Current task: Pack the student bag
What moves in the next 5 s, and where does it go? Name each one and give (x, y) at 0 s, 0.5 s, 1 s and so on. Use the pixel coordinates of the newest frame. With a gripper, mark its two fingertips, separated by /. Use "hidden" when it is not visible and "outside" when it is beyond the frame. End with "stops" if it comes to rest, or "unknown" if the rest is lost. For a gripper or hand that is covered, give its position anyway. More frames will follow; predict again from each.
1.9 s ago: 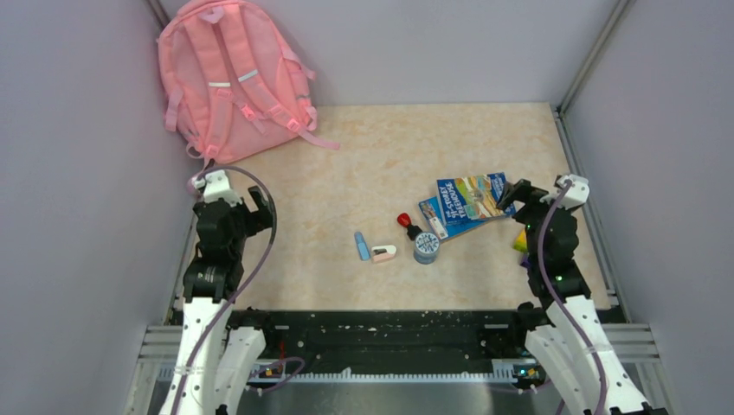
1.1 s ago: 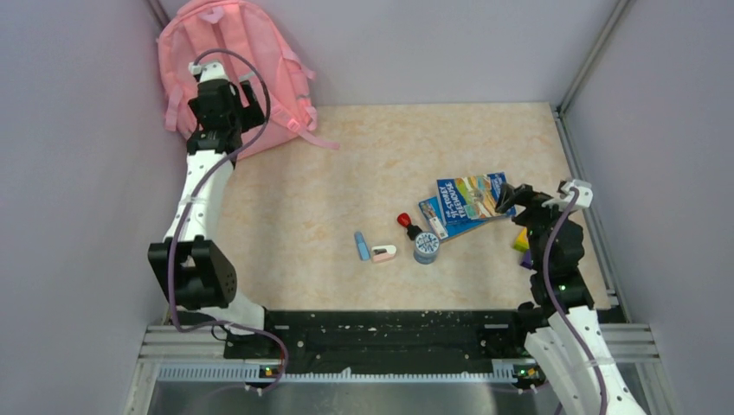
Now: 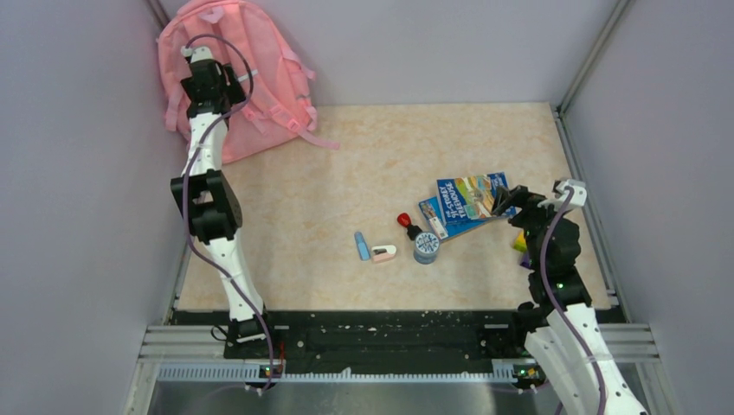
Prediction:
pink backpack: (234, 83) (234, 84) (237, 86) (253, 109) (288, 145) (312, 169) (325, 181) (326, 180) (325, 182) (327, 178) (341, 178)
robot's left gripper: (207, 104)/(233, 94) (223, 99)/(223, 99) (247, 108)/(247, 108) (289, 142)/(289, 142) (332, 192)/(332, 192) (344, 242)/(362, 249) (351, 257)/(363, 269) (347, 252)/(363, 265) (342, 254)/(360, 266) (322, 244)/(346, 253) (288, 221)/(319, 227)
robot's right gripper: (499, 186)/(533, 194) (498, 186)/(531, 194) (491, 186)/(524, 192) (480, 190)/(511, 192) (470, 194)/(499, 196) (466, 197)/(493, 201) (475, 189)/(502, 196) (422, 209)/(442, 200) (372, 184)/(393, 167) (373, 148)/(375, 148) (400, 133)/(401, 133)

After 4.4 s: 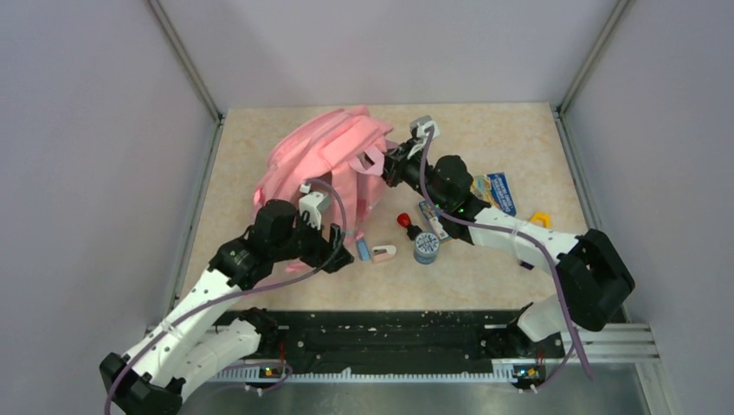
pink backpack: (325, 178) (339, 178) (353, 178) (353, 180) (352, 181) (352, 181) (352, 181) (352, 181) (347, 179) (342, 177) (339, 177)
robot's left gripper: (330, 247)/(352, 257) (287, 224)/(318, 230) (296, 202)/(329, 211) (302, 231)/(332, 233) (314, 259)/(335, 256) (314, 247)/(330, 244) (317, 242)/(328, 239) (321, 240)/(332, 238) (317, 235)/(327, 233) (312, 237)/(324, 234) (323, 245)/(334, 242)
robot's right gripper: (371, 152)/(372, 151) (398, 133)/(399, 133) (415, 165)/(446, 163) (450, 204)/(484, 204) (422, 224)/(448, 223) (416, 224)/(442, 223) (407, 222)/(433, 221) (405, 204)/(431, 209) (411, 202)/(415, 203) (401, 175)/(403, 175) (401, 171)/(402, 171)

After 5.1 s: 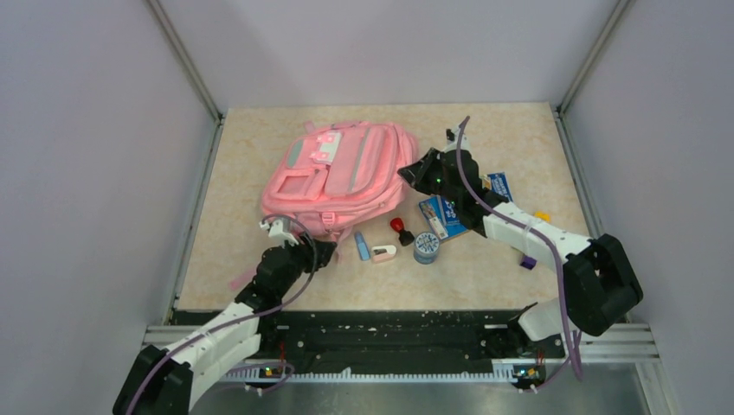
pink backpack: (339, 177) (339, 177) (339, 177) (339, 177) (335, 185) (329, 190) stops
robot's left gripper: (324, 246)/(335, 243) (327, 246)/(337, 243) (331, 240)/(340, 238) (337, 237)/(337, 237) (334, 244)/(334, 244) (342, 245)/(342, 245) (362, 241)/(362, 241) (348, 243)/(365, 241) (298, 232)/(320, 223) (284, 229)/(303, 219) (286, 237)/(302, 228)
robot's right gripper: (401, 171)/(402, 171) (401, 170)/(402, 171) (401, 171)/(402, 171) (400, 171)/(402, 171) (399, 182)/(400, 183) (389, 202)/(390, 203) (385, 204)/(387, 204) (391, 209)/(414, 208) (390, 229)/(415, 221) (360, 254)/(379, 242) (354, 248)/(370, 239)

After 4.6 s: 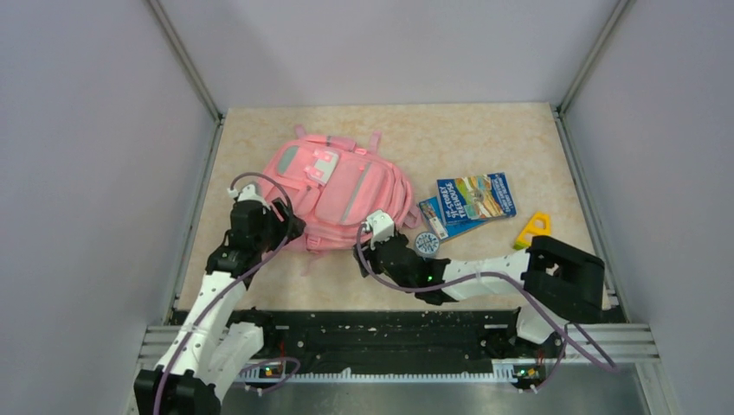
robot's left gripper: (285, 233)/(303, 223) (286, 235)/(302, 225) (287, 230)/(298, 222) (291, 225)/(293, 224) (286, 222)/(286, 222) (269, 225)/(282, 216) (304, 211)/(329, 211) (355, 211)/(373, 224) (364, 235)/(378, 249) (365, 236)/(369, 241) (365, 235)/(365, 235)
robot's right gripper: (355, 252)/(374, 239) (355, 248)/(370, 240) (348, 245)/(363, 238) (355, 241)/(357, 240) (366, 241)/(367, 241) (388, 237)/(389, 236) (387, 242)/(388, 241) (390, 238)/(392, 237) (391, 236)/(393, 235) (392, 236)/(393, 235) (396, 229)/(397, 228)

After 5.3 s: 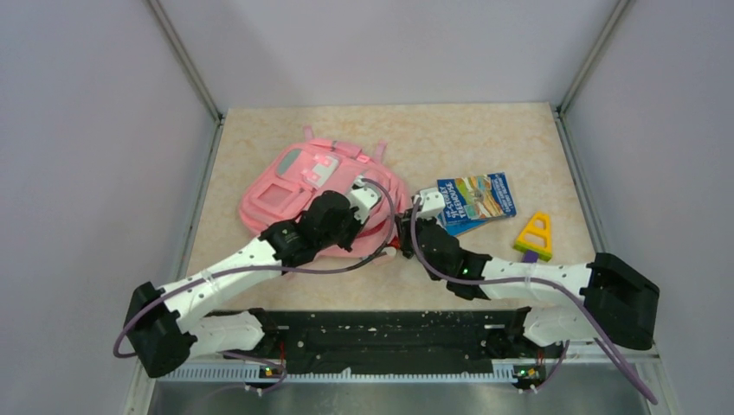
pink backpack: (323, 199) (318, 199) (316, 206) (313, 208) (313, 214) (318, 221) (325, 223) (328, 228) (326, 229) (324, 229) (320, 231)
robot's left gripper: (358, 227)/(358, 227) (334, 213)/(334, 213) (317, 203)/(317, 203) (307, 200)/(307, 200) (306, 202)/(306, 202) (329, 217)/(329, 217) (325, 210)/(341, 224) (360, 220)/(381, 242) (369, 215)/(396, 235) (378, 225)/(382, 228) (363, 221)/(363, 221)
robot's right gripper: (398, 213)/(399, 212) (394, 194)/(396, 193) (394, 184)/(395, 184) (382, 172)/(383, 172) (364, 160)/(365, 160) (357, 158)/(357, 158) (381, 173)/(382, 173) (392, 190)/(392, 190) (393, 191)/(394, 191) (395, 191)/(396, 191) (388, 185)/(388, 185)

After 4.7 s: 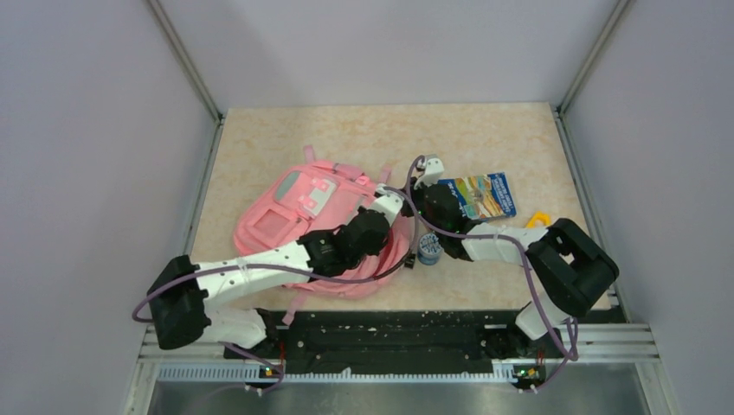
pink backpack: (323, 229) (317, 233) (311, 236) (287, 226) stops
blue illustrated book: (475, 198) (475, 198) (475, 198) (475, 198) (475, 198) (470, 197) (475, 185) (455, 180) (392, 204) (347, 231) (315, 219)
robot's left gripper: (376, 227)/(376, 227) (351, 220)/(351, 220) (335, 206)/(335, 206) (318, 201)/(318, 201) (315, 200)/(315, 200) (316, 201)/(316, 201) (316, 201)/(316, 201) (318, 197)/(318, 197) (320, 190)/(320, 190) stops
robot's right gripper: (395, 191)/(396, 191) (374, 179)/(375, 179) (370, 181)/(392, 174) (459, 174)/(491, 174) (501, 192)/(528, 204) (487, 198)/(504, 209) (500, 192)/(503, 195) (492, 173)/(495, 174) (421, 205)/(424, 205) (377, 221)/(380, 221) (343, 206)/(345, 206)

